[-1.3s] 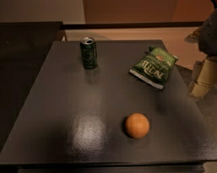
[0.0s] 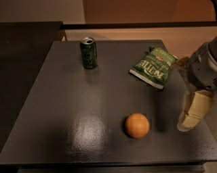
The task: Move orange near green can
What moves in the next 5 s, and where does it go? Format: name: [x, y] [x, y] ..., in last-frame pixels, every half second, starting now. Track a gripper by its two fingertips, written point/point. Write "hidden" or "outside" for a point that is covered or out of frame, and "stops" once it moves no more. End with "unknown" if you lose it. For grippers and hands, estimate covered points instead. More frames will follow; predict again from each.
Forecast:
orange: [137, 126] [137, 126] [137, 126] [137, 126] [137, 126] [137, 125] [132, 110] [122, 88] [110, 70] [113, 65] [116, 59]
robot gripper: [173, 65]/[182, 129] [158, 77]/[169, 141] [143, 89]/[155, 153] [135, 96]/[148, 158] [129, 103]/[140, 157] [129, 109]/[137, 143] [125, 97]/[129, 124] [116, 77]/[118, 101] [105, 62]/[105, 83] [108, 58]/[108, 74] [110, 54]/[110, 66]

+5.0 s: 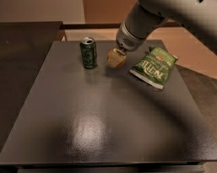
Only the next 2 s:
orange: [116, 59] [114, 61] [112, 64] [110, 65] [110, 66]
robot gripper: [110, 54]/[110, 66] [108, 57]/[108, 68] [106, 60]/[106, 71] [105, 61]/[105, 72] [104, 62]/[104, 72]

